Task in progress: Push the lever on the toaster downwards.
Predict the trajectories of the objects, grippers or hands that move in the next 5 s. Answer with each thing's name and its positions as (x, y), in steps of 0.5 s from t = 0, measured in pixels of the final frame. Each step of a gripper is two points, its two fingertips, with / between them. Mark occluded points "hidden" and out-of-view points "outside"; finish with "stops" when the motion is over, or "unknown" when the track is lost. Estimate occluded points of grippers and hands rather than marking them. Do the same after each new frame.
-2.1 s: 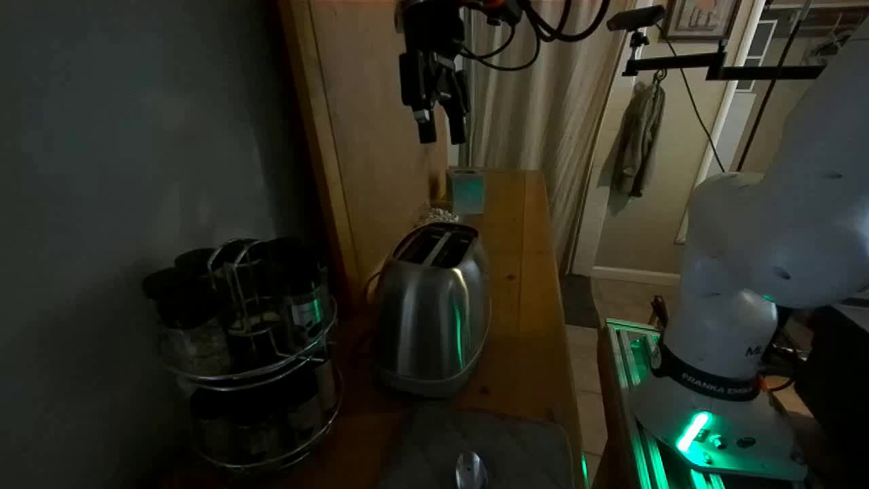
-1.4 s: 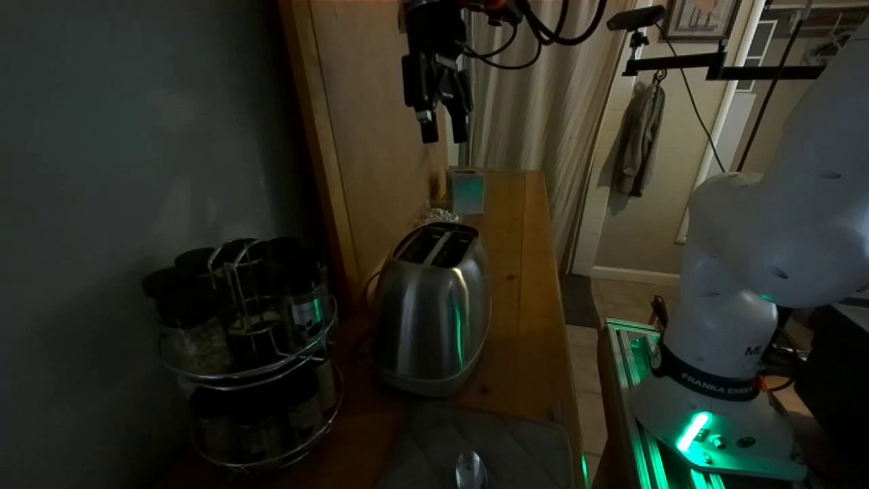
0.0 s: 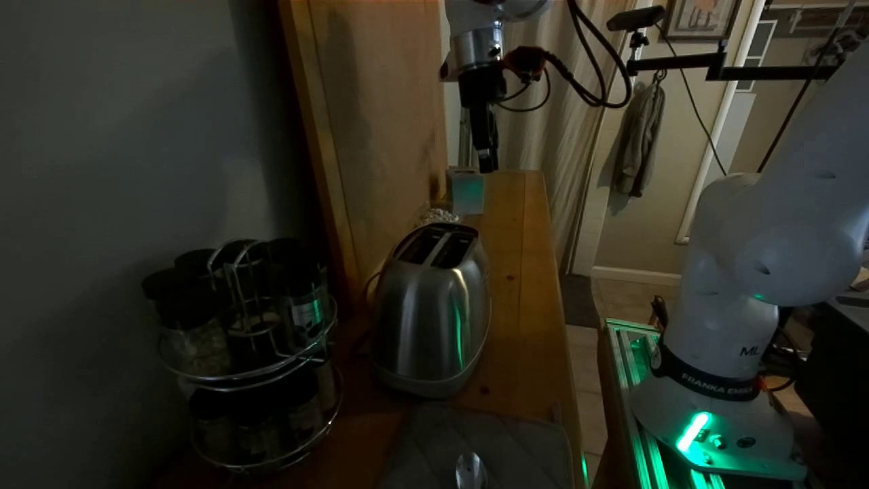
gripper: (494, 169)/(488, 173) (494, 169)/(488, 172) (492, 170)/(486, 173) (484, 190)/(483, 195) (469, 197)/(469, 199) (469, 212)/(469, 212) (468, 219)/(468, 219) (465, 222)/(465, 222) (464, 226)/(464, 226) stops

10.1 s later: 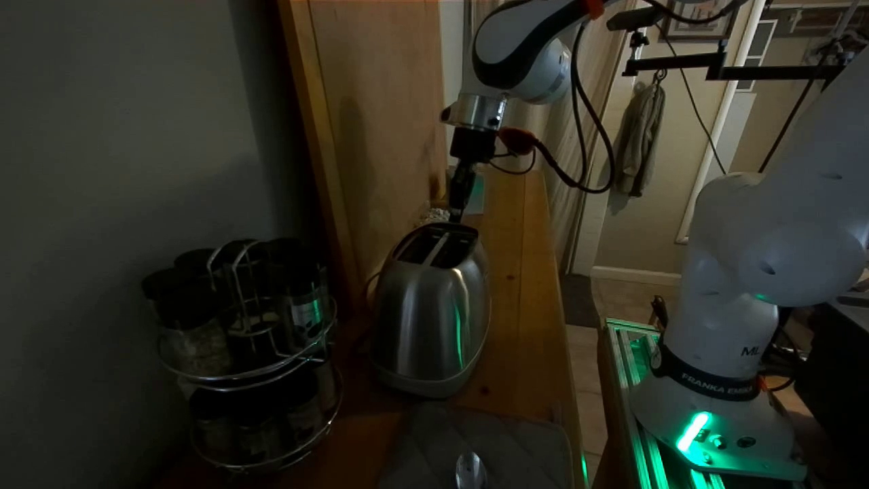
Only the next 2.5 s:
gripper: (454, 227)/(454, 227) (448, 213)/(448, 214) (454, 204)/(447, 209) (465, 191)/(452, 200) (462, 186)/(449, 198) (455, 189)/(441, 205)

